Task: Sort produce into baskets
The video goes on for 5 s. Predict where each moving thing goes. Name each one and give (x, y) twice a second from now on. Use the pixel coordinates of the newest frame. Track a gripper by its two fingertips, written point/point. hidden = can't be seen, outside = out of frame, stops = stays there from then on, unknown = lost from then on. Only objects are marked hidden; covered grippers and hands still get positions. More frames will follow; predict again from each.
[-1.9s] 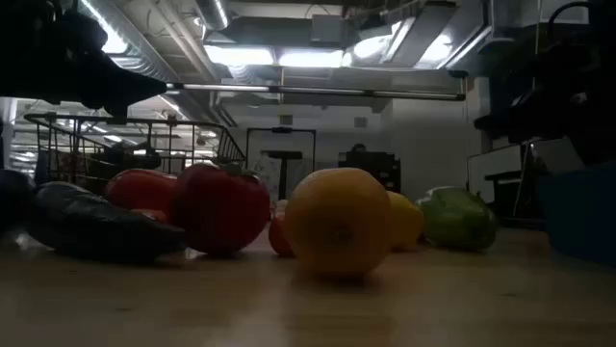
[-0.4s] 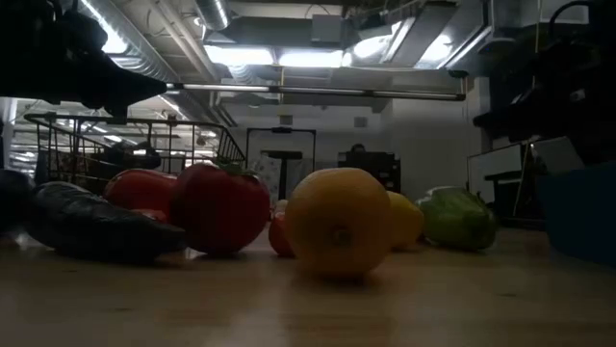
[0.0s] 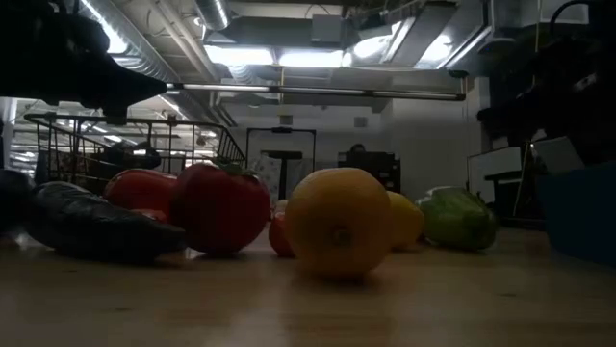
small dark green vegetable: hidden hidden hidden hidden hidden hidden hidden hidden hidden (456, 184) (507, 119)
robot's right gripper: (481, 116)/(481, 116) (480, 115)/(480, 115) (472, 114)/(470, 131) (468, 89)/(466, 110) (458, 126)/(465, 134) (459, 189)/(464, 189) (466, 217)/(465, 212) (461, 232)/(459, 225) (460, 230)/(459, 228) (454, 175)/(453, 179) (541, 114)/(530, 128)

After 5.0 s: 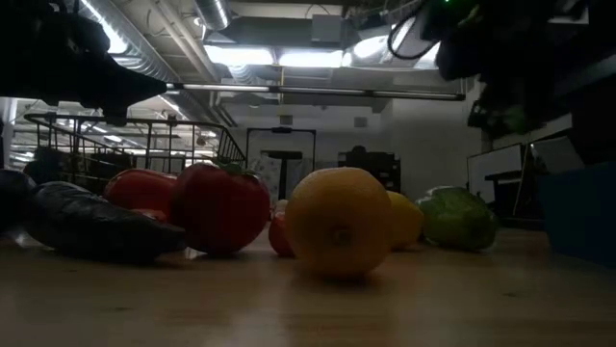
robot's right gripper: (541, 114)/(530, 128) outside/(607, 131) outside/(601, 137) outside/(585, 137) (548, 94)/(528, 134) (446, 147)/(459, 169) (434, 170)/(453, 190) (390, 162)/(406, 179) (395, 209)/(413, 219) (405, 230)/(418, 235) (413, 215)/(419, 218)

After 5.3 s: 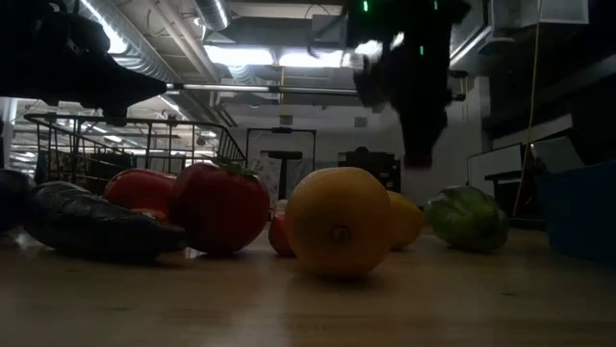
robot's left gripper: (165, 87)/(165, 87) (165, 87)/(165, 87) (165, 87)/(165, 87) (165, 88)/(165, 87) (168, 85)/(163, 74) (155, 19)/outside outside outside (110, 140)/(51, 128) (112, 205)/(59, 210) (108, 230)/(58, 238)
robot's right gripper: (413, 159)/(416, 164) (518, 106)/(504, 116) outside outside outside outside outside outside outside outside outside

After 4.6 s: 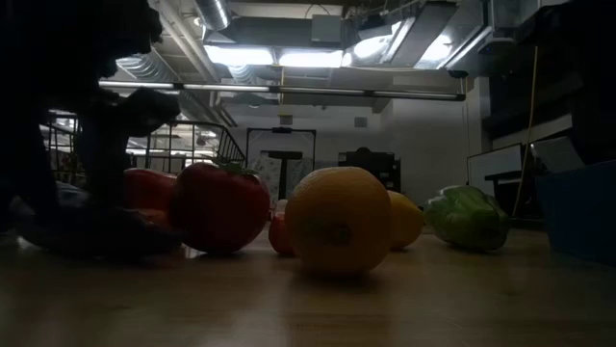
dark green cucumber: (94, 226) (99, 215) (104, 204) (131, 170) (238, 96) (308, 64) (349, 55) (382, 59) (416, 64) (529, 89) hidden
robot's left gripper: (111, 214)/(57, 220) (104, 231)/(61, 238) (106, 221)/(68, 225) (149, 170)/(114, 165) (272, 78)/(262, 61) (326, 72)/(330, 54) (341, 55)/(344, 35) (340, 54)/(343, 33) (339, 61)/(344, 23) stops
robot's right gripper: outside outside/(613, 108) outside/(542, 101) (537, 88)/(476, 90) (461, 61)/(415, 55) (387, 35)/(361, 24) (372, 47)/(351, 42) (367, 45)/(359, 44) (464, 37)/(448, 42) outside/(606, 22) outside

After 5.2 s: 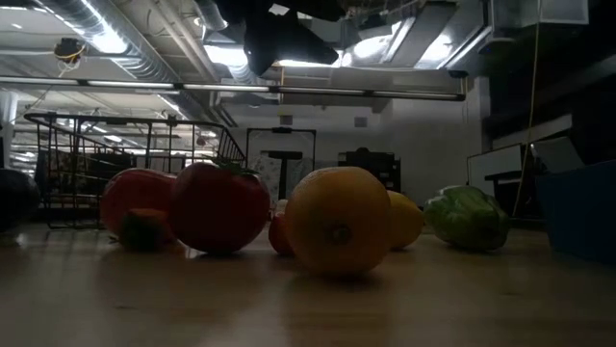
long dark eggplant: hidden hidden hidden hidden hidden hidden hidden hidden (191, 128) (262, 106) (290, 82)
large red tomato: (219, 209) (219, 209) (219, 209) (219, 209) (219, 209) (219, 209) (219, 209) (219, 209) (224, 209) (238, 207) (241, 207)
red bell pepper: (144, 202) (144, 202) (144, 202) (144, 202) (144, 202) (144, 202) (144, 202) (145, 203) (155, 204) (175, 206) (176, 206)
robot's left gripper: (337, 56)/(340, 16) (296, 51)/(272, 1) outside outside outside outside outside (18, 181)/outside (265, 127)/(253, 121) (325, 91)/(321, 81) (349, 64)/(347, 50)
robot's right gripper: outside outside outside outside outside outside outside outside/(605, 47) (557, 68)/(494, 72) (400, 54)/(378, 59) (364, 14)/(343, 36)

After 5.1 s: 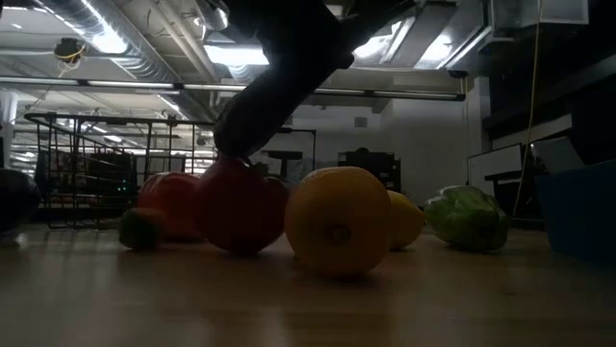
long dark eggplant: (294, 79) (291, 80) (319, 83) (424, 81) (515, 72) hidden hidden hidden hidden hidden hidden
large red tomato: (242, 207) (234, 207) (232, 207) (228, 205) (210, 206) (222, 205) (200, 205) (194, 205) (200, 205) (211, 206) (207, 206)
strawberry with green leaves: (143, 229) (143, 229) (143, 229) (141, 229) (135, 229) (130, 229) stops
blue plastic basket: (581, 214) (581, 214) (581, 214) (581, 214) (586, 214) (596, 214) (598, 214) (606, 214) (606, 214) (599, 214) (588, 214)
robot's left gripper: (351, 61)/(350, 47) (353, 57)/(351, 43) (358, 55)/(354, 33) stops
robot's right gripper: (363, 12)/(343, 34) (354, 20)/(347, 27) (364, 30)/(359, 34) outside outside outside outside outside outside outside outside

